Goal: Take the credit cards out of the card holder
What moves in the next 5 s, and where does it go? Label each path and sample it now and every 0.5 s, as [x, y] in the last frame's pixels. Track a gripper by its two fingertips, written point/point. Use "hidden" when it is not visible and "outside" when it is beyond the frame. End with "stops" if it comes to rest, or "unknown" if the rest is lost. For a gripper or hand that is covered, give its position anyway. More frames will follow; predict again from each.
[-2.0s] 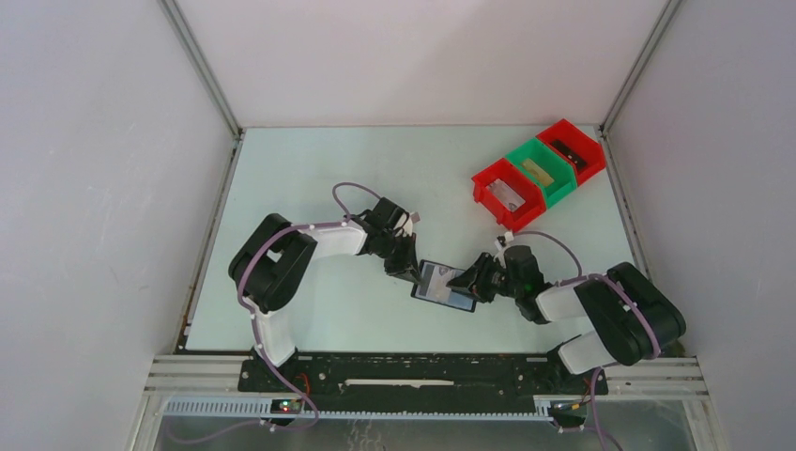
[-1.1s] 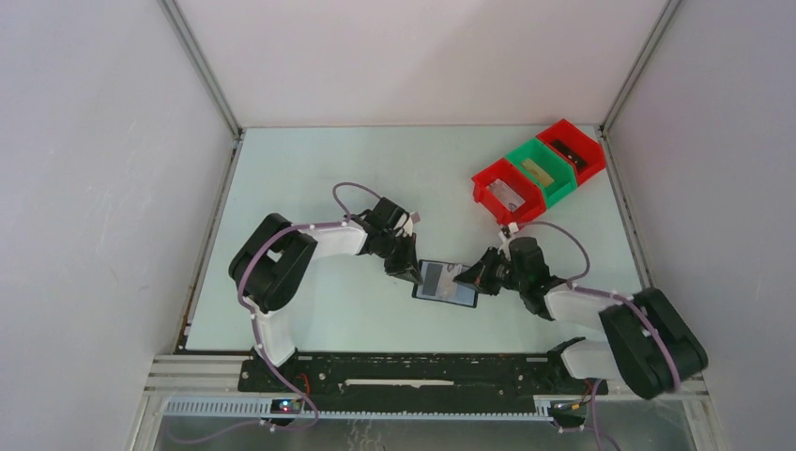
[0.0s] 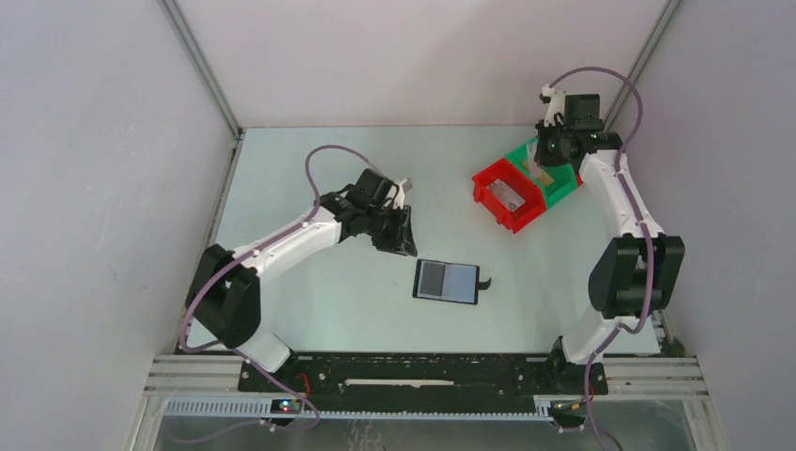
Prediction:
silver credit card: [532, 158] [517, 180] [506, 196] stops
robot's left gripper: [408, 253]/[416, 253] [408, 253]/[415, 253] [409, 254]/[417, 255] [404, 250]/[420, 252] [407, 264]/[423, 264] [417, 277]/[433, 277] [419, 280]/[434, 280] [425, 279]/[438, 279] [434, 272]/[447, 272] [436, 270]/[449, 270] [426, 255]/[441, 255]
robot's right gripper: [535, 159]/[535, 159] [511, 180]/[511, 180] [508, 189]/[513, 187] [513, 167]/[531, 162] [465, 271]/[476, 273] [467, 272]/[477, 274] [464, 272]/[474, 275] [460, 269]/[470, 272] [460, 270]/[472, 273] [469, 268]/[481, 272] [457, 271]/[470, 275]

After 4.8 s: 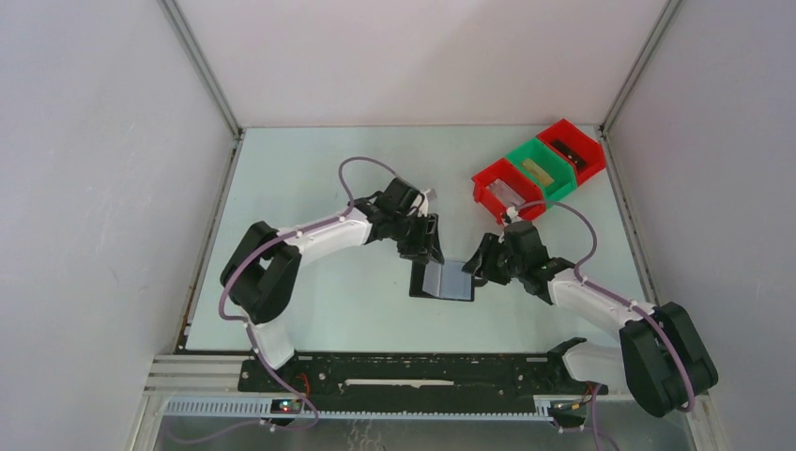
robot's left gripper: [429, 261]/[443, 261] [424, 256]/[440, 255] [419, 260]/[438, 260] [418, 261]/[438, 261] [418, 261]/[438, 261] [413, 252]/[433, 252] [399, 245]/[419, 244] stops
robot's right gripper: [463, 269]/[476, 273] [453, 275]/[465, 279] [455, 271]/[469, 274] [450, 277]/[463, 280] [446, 279]/[459, 281] [441, 277]/[453, 279] [420, 274]/[430, 275] [442, 274]/[455, 277] [446, 277]/[459, 280] [437, 277]/[450, 280] [424, 272]/[436, 274]

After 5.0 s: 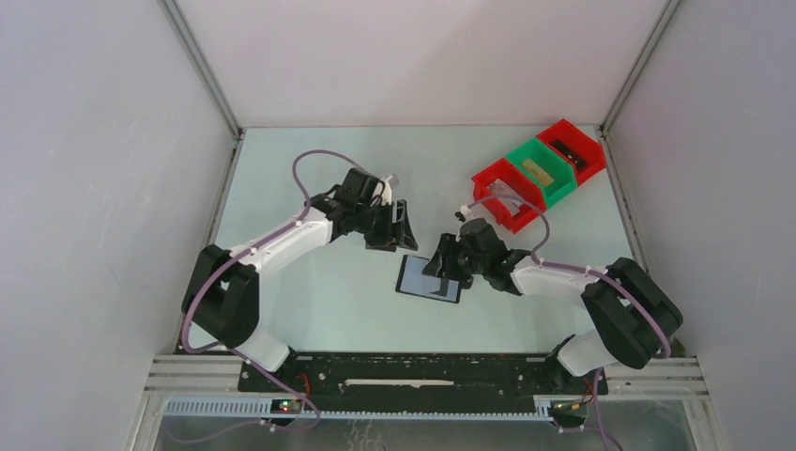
black credit card: [439, 280] [438, 280] [438, 280] [438, 280] [436, 279] [433, 278] [430, 276] [423, 272] [419, 255] [420, 245] [420, 242]
robot's left gripper: [397, 249]/[416, 247] [373, 238]/[394, 235] [404, 256]/[422, 253] [421, 270]/[435, 265] [422, 273]/[435, 269] [421, 278]/[429, 276] [424, 279]/[424, 279] [412, 273]/[412, 273] [406, 255]/[406, 255] [412, 244]/[412, 244] [412, 245]/[412, 245]
robot's right gripper: [423, 272]/[436, 274] [389, 263]/[400, 264] [439, 274]/[449, 278] [443, 273]/[451, 278] [440, 276]/[447, 281] [437, 275]/[444, 279] [435, 274]/[442, 279] [436, 273]/[443, 278] [445, 258]/[452, 263] [435, 245]/[440, 249] [427, 240]/[429, 243]

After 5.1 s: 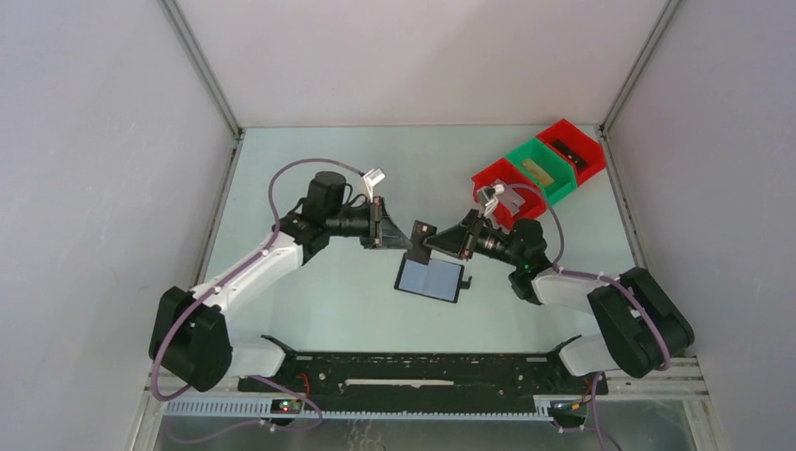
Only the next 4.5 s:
black credit card: [420, 242] [435, 226] [531, 149] [560, 140] [563, 142] hidden hidden [570, 153] stops
robot's left gripper: [412, 244]/[412, 244] [404, 241]/[411, 239] [378, 218]/[392, 218] [371, 214]/[389, 216] [376, 221]/[393, 223] [378, 220]/[395, 222] [378, 220]/[395, 221] [374, 213]/[391, 215] [348, 211]/[368, 213] [313, 213]/[338, 212]
robot's right gripper: [424, 240]/[425, 241] [439, 224]/[439, 224] [534, 149]/[534, 149] [574, 135]/[574, 135] [581, 131]/[581, 131] [572, 142]/[572, 142] [565, 144]/[576, 138] [574, 95]/[597, 92] [513, 204]/[548, 206] [479, 247]/[512, 246]

